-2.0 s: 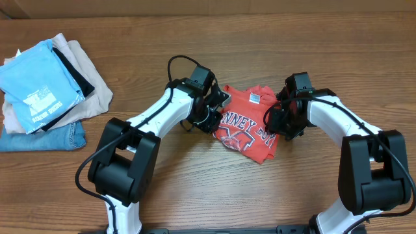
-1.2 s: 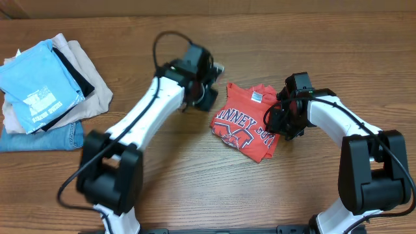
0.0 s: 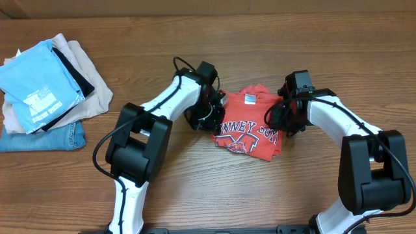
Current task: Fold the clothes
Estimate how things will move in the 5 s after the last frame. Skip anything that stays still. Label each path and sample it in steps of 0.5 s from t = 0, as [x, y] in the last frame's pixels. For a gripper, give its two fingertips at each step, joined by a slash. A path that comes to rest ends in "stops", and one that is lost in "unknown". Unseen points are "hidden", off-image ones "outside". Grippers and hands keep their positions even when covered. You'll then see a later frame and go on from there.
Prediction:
red printed t-shirt: [249, 122] [251, 122] [252, 122] [259, 128] [198, 88] [108, 66] [64, 59] [46, 63] [44, 71] [44, 73] [48, 73]
robot's left gripper: [217, 133]/[218, 133] [201, 92]/[225, 97] [222, 101]/[241, 107] [254, 111]/[256, 113] [199, 74]/[201, 74] [98, 55]/[101, 55] [42, 49]/[46, 48] [17, 58]/[20, 57] outside/[11, 61] outside/[20, 47] [62, 66]/[78, 58]
robot's right gripper: [271, 124]/[281, 126] [281, 105]/[295, 105] [286, 102]/[301, 102] [287, 106]/[301, 106] [289, 104]/[303, 105] [289, 106]/[304, 106] [289, 106]/[304, 107] stops

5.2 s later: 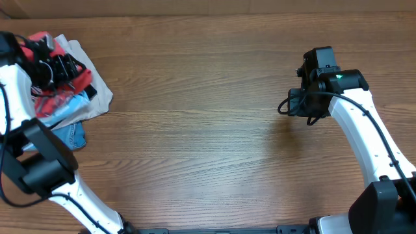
red printed t-shirt: [50, 73] [54, 76] [52, 75] [42, 72] stops
robot's left gripper: [73, 79]/[88, 70] [74, 77]/[91, 66] [29, 76]/[53, 59] [24, 78]/[47, 61] [21, 74]/[43, 57] [28, 46]/[62, 31] [104, 57]/[140, 57] [106, 81]/[140, 81] [96, 122]/[136, 119] [99, 137]/[138, 133] [100, 137]/[138, 134]
robot's right gripper: [290, 109]/[305, 110] [290, 109]/[305, 110] [290, 110]/[305, 111] [290, 112]/[305, 112] [290, 111]/[306, 112] [274, 97]/[305, 99] [271, 86]/[301, 87] [289, 86]/[324, 89] [296, 125]/[331, 130] [293, 128]/[327, 134] [296, 118]/[330, 121]

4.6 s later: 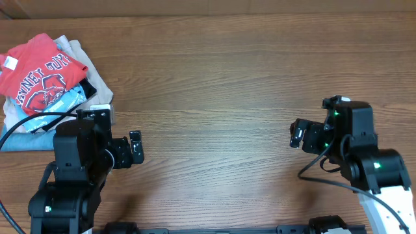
robot's left gripper: [99, 137]/[138, 133] [100, 137]/[138, 134] [100, 137]/[138, 134] [100, 138]/[138, 134] [100, 138]/[138, 134] [100, 138]/[138, 134] [108, 153]/[147, 153] [112, 149]/[149, 149] [102, 121]/[142, 123] [98, 131]/[138, 130] [105, 138]/[141, 137]
robot's right gripper: [292, 129]/[325, 134] [298, 123]/[332, 125] [303, 141]/[338, 139] [295, 131]/[329, 128] [292, 134]/[325, 131] stops

